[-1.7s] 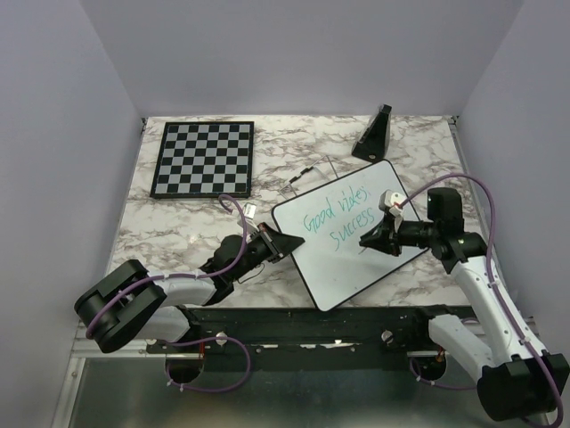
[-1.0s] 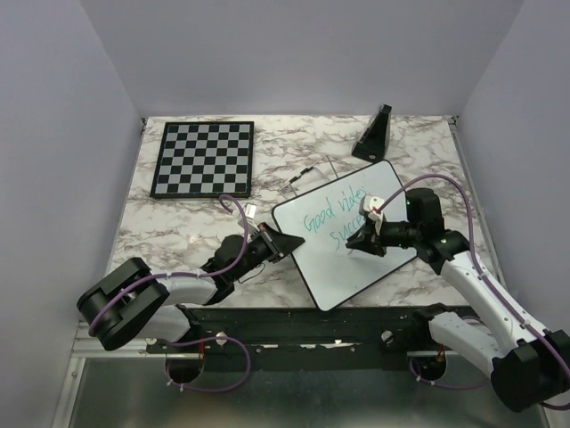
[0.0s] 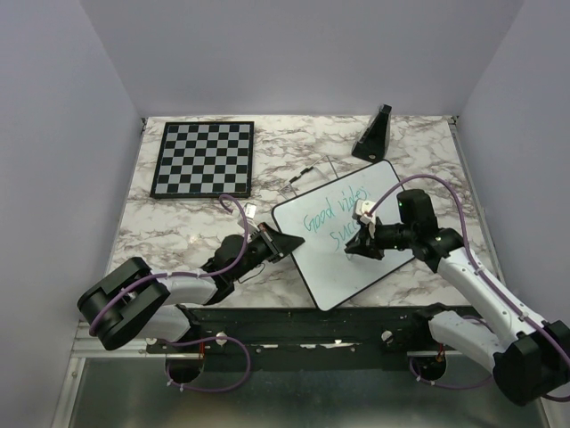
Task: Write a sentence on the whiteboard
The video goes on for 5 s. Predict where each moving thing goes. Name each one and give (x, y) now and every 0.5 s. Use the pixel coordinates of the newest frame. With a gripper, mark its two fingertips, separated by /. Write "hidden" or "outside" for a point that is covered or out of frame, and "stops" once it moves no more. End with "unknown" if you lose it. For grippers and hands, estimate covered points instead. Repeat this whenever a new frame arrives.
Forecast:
green marker: (358, 247) (358, 250) (357, 253) (362, 246) (366, 241) (367, 246) (367, 246) (367, 240) (369, 242) (369, 244) (369, 237)
robot's right gripper: (346, 248)/(346, 246) (348, 252)/(349, 250) (344, 255)/(344, 253) (355, 236)/(356, 235) (353, 239)/(354, 237) (355, 247)/(355, 245) (354, 247)/(355, 245) (355, 237)/(356, 235) (357, 242)/(358, 241) (357, 246)/(358, 244) (358, 233)/(358, 232)

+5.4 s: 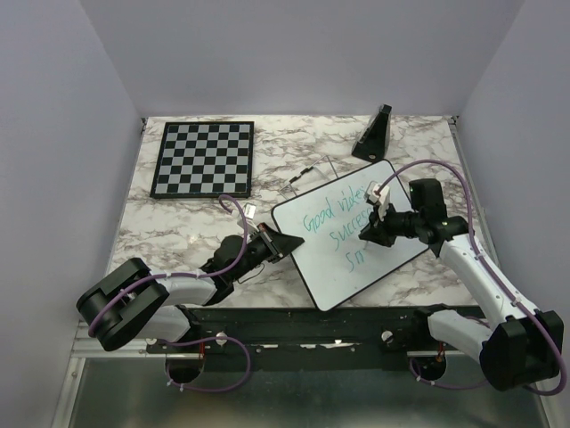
green marker: (371, 235) (373, 243) (372, 237) (370, 234) (370, 233) (371, 233) (375, 233) (383, 229) stops
robot's right gripper: (361, 234)/(361, 233) (363, 244)/(363, 242) (361, 235)/(362, 233) (358, 232)/(358, 231) (357, 233)/(358, 231) (360, 231)/(361, 229) (362, 236)/(363, 235) (373, 224)/(374, 222) stops

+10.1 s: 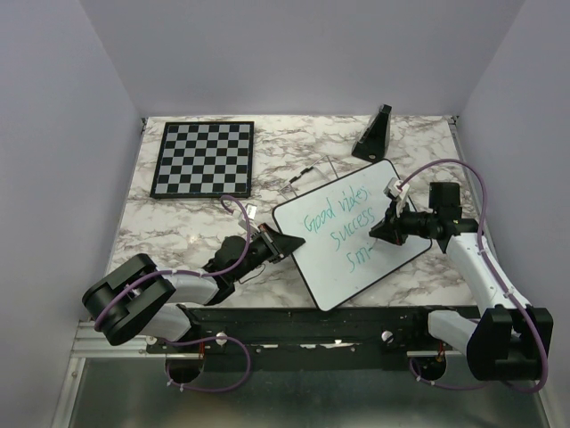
green marker: (382, 235) (383, 230) (385, 226) (386, 221) (386, 226) (386, 233) (387, 232) (389, 228) (390, 225) (388, 228) (389, 232)
robot's right gripper: (371, 231)/(372, 230) (372, 238)/(372, 237) (375, 231)/(375, 230) (375, 218)/(376, 217) (374, 224)/(375, 223) (375, 233)/(375, 231) (377, 234)/(378, 233) (378, 228)/(379, 227) (380, 221)/(381, 220) (377, 225)/(378, 224) (378, 232)/(379, 231)

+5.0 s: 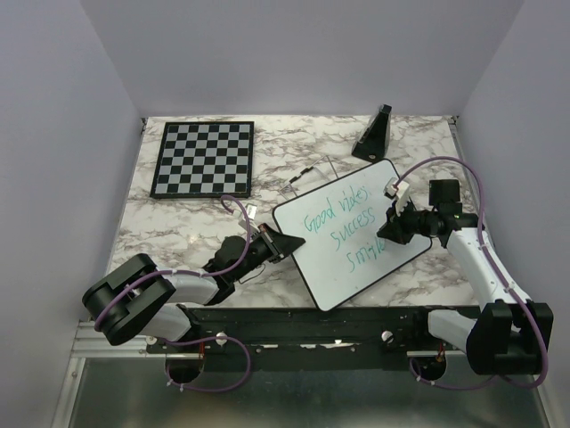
whiteboard: (353, 231) (353, 231) (355, 230) (343, 220) (327, 197) (315, 172) (299, 156) (296, 153) (297, 154) (300, 162) (298, 165)
green marker: (389, 233) (395, 219) (399, 208) (400, 214) (399, 219) (400, 222) stops
robot's left gripper: (305, 239)/(305, 239) (305, 239)/(305, 239) (308, 237)/(308, 237) (299, 229)/(299, 229) (285, 215)/(285, 215) (262, 186)/(262, 186) (244, 166)/(244, 166) (245, 153)/(245, 153) (247, 158)/(247, 158) (252, 173)/(252, 173) (250, 181)/(250, 181)
robot's right gripper: (379, 232)/(380, 231) (385, 217)/(386, 215) (387, 206)/(388, 204) (388, 209)/(389, 207) (387, 219)/(387, 217) (388, 219)/(389, 217) (386, 221)/(387, 220) stops

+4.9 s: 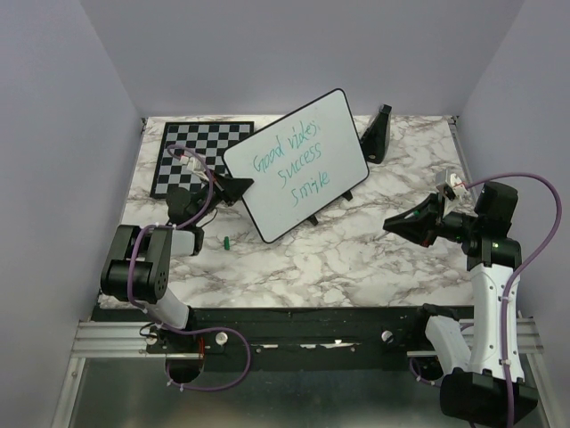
green marker cap: (226, 243) (226, 243) (226, 243) (226, 243) (226, 243) (226, 243) (226, 243) (226, 243) (228, 244) (249, 263) (261, 267)
robot's left gripper: (251, 178)/(251, 178) (248, 184)/(249, 184) (242, 182)/(252, 184) (222, 182)/(239, 183) (201, 208)/(218, 198) (218, 238)/(228, 235) (223, 246)/(228, 244) (227, 242)/(232, 241) (230, 241)/(230, 241) (249, 264)/(249, 264) (263, 268)/(263, 268)

